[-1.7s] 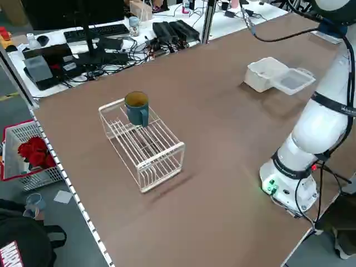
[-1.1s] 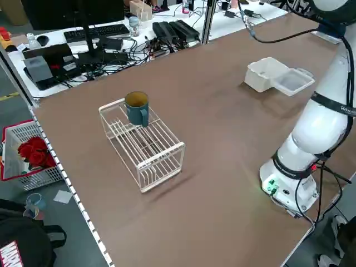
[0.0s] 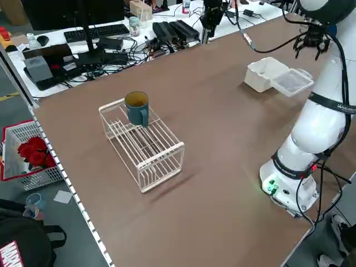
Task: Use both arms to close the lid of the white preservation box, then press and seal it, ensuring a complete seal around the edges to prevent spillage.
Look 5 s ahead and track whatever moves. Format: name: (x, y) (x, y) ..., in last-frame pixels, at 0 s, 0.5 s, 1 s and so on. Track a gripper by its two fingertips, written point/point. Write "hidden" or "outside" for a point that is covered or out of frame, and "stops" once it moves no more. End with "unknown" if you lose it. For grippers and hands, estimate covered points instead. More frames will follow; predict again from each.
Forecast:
translucent white box lid: (292, 82) (292, 83) (292, 83) (292, 83) (292, 82) (293, 79) (293, 74) (291, 67) (289, 60) (282, 57) (273, 58)
robot's left gripper: (212, 36)/(210, 37) (222, 52)/(222, 52) (224, 52)/(224, 52) (221, 53)/(221, 53) (225, 61)/(225, 61) (229, 62)/(229, 62) (228, 61)/(228, 61) (227, 62)/(227, 62) (225, 62)/(225, 62) (220, 61)/(219, 61) (219, 60)/(219, 60)
robot's right gripper: (316, 59)/(297, 57) (317, 85)/(300, 80) (312, 89)/(302, 86) (305, 87)/(303, 86) (305, 84)/(303, 84) (306, 78)/(305, 78) (306, 69)/(305, 69) (303, 59)/(302, 59) (294, 46)/(293, 46) (284, 38)/(283, 38) (278, 32)/(274, 30)

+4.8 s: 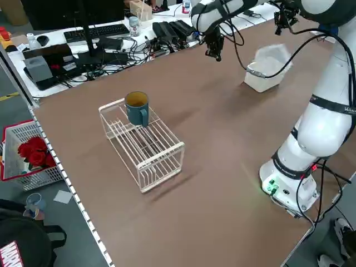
translucent white box lid: (274, 57) (272, 60) (270, 63) stops
robot's left gripper: (219, 60)/(219, 60) (219, 60)/(219, 60) (230, 61)/(230, 61) (240, 62)/(240, 62) (252, 70)/(252, 70) (251, 76)/(251, 76) stops
robot's right gripper: (279, 35)/(277, 34) (277, 36)/(276, 35) (267, 59)/(267, 59) (264, 61)/(264, 61) stops

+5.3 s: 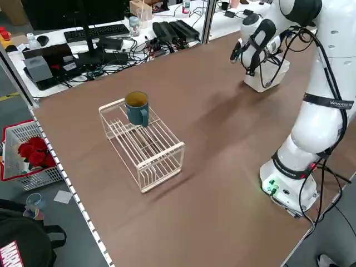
robot's left gripper: (252, 75)/(252, 75) (253, 74)/(253, 74) (253, 74)/(253, 74) (250, 71)/(250, 71) (247, 61)/(247, 61) (255, 47)/(255, 47) (273, 46)/(273, 46) (275, 53)/(275, 53) (275, 57)/(275, 57) stops
robot's right gripper: (264, 62)/(264, 61) (264, 61)/(264, 61) (264, 61)/(264, 61) (265, 60)/(265, 60) (274, 49)/(273, 49) (281, 41)/(281, 41) (282, 53)/(282, 53) (282, 62)/(282, 62) stops

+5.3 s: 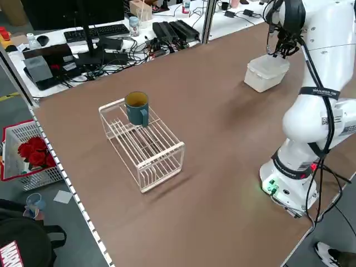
robot's left gripper: (274, 56)/(274, 57) (274, 57)/(274, 57) (274, 56)/(274, 56) (274, 56)/(274, 56) (273, 56)/(273, 56) (273, 56)/(273, 56) (273, 56)/(273, 56) (273, 56)/(273, 56) (273, 55)/(273, 56) (272, 55)/(272, 55) (267, 54)/(267, 54)

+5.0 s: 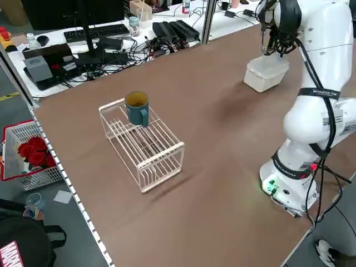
robot's left gripper: (267, 54)/(267, 54) (262, 48)/(262, 49) (261, 61)/(261, 61) (261, 65)/(261, 65) (262, 65)/(262, 65) (261, 65)/(261, 65) (261, 65)/(261, 65) (262, 65)/(262, 65) (261, 65)/(261, 65) (259, 64)/(259, 64) (252, 43)/(252, 43)
robot's right gripper: (280, 59)/(280, 59) (277, 33)/(277, 33) (257, 35)/(257, 35) (251, 50)/(251, 50) (253, 58)/(252, 58) (255, 60)/(255, 60) (255, 61)/(255, 61) (255, 62)/(255, 61) (255, 63)/(255, 63) (256, 61)/(255, 61) (258, 40)/(257, 39)

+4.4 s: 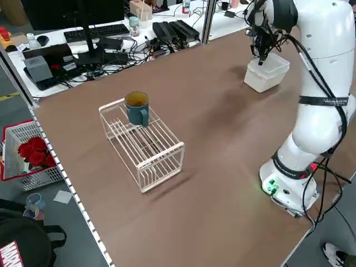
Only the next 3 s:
robot's left gripper: (260, 64)/(260, 64) (255, 49)/(255, 49) (245, 30)/(245, 30) (228, 23)/(227, 24) (217, 17)/(211, 20) outside/(208, 2) outside
robot's right gripper: (255, 62)/(255, 62) (257, 46)/(256, 46) (272, 10)/(268, 8) outside outside outside outside

